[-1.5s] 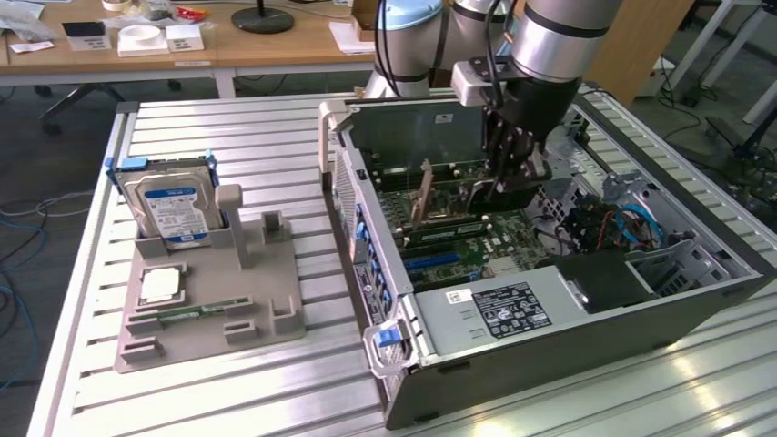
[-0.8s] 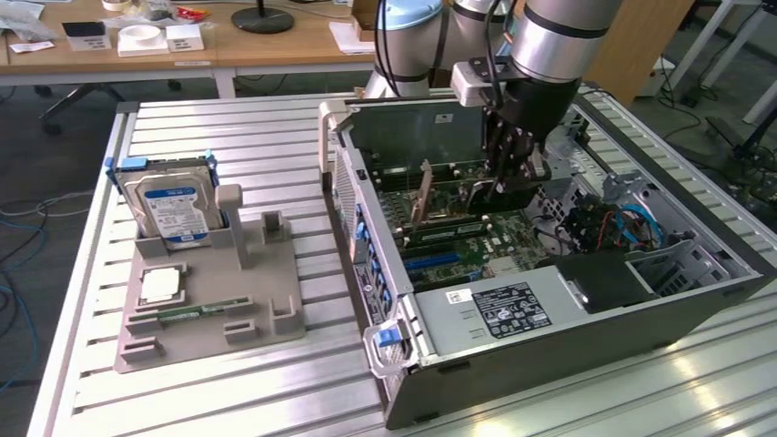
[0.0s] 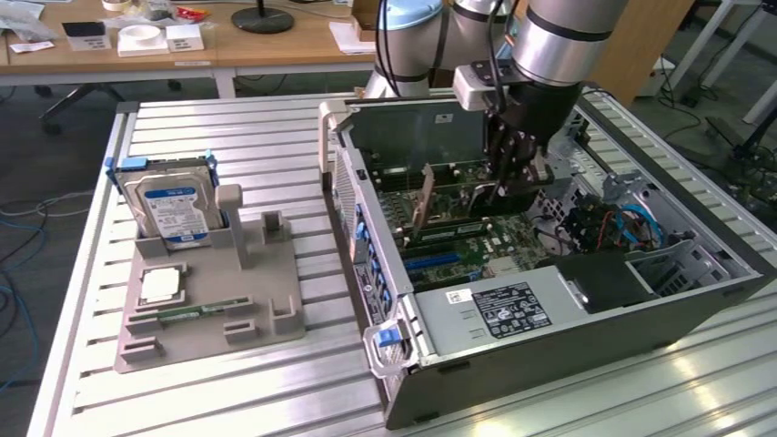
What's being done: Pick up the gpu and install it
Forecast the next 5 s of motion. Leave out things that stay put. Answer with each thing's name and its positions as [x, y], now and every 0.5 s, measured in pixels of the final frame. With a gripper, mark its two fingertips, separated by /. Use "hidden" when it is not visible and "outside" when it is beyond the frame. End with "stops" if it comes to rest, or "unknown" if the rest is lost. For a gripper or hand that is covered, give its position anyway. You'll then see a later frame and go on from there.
graphics card with metal bracket: [478, 203] [478, 204] [477, 206] [476, 207] [475, 209] [473, 210] [472, 210] [471, 211] [469, 213] [466, 216] [464, 218]
black robot gripper: [501, 195]/[499, 188] [501, 197]/[498, 190] [500, 199]/[497, 192] [499, 201]/[497, 194] [498, 202]/[495, 195] [496, 203]/[494, 196] [495, 204]/[493, 196] [493, 205]/[491, 198] [491, 207]/[489, 200] [488, 210]/[486, 202] [485, 212]/[483, 205]

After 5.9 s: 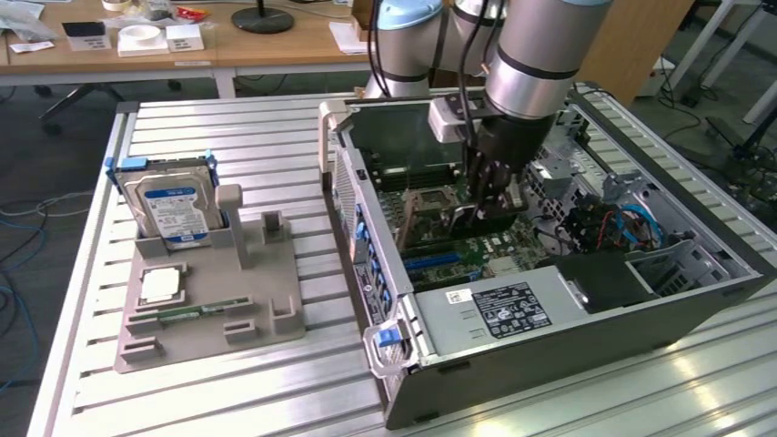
graphics card with metal bracket: [459, 223] [454, 228] [451, 231] [449, 232] [448, 232] [448, 232] stops
black robot gripper: [480, 217]/[477, 210] [475, 223]/[473, 216] [471, 227]/[469, 220] [470, 227]/[467, 220] [468, 228]/[466, 220] [467, 228]/[465, 221] stops

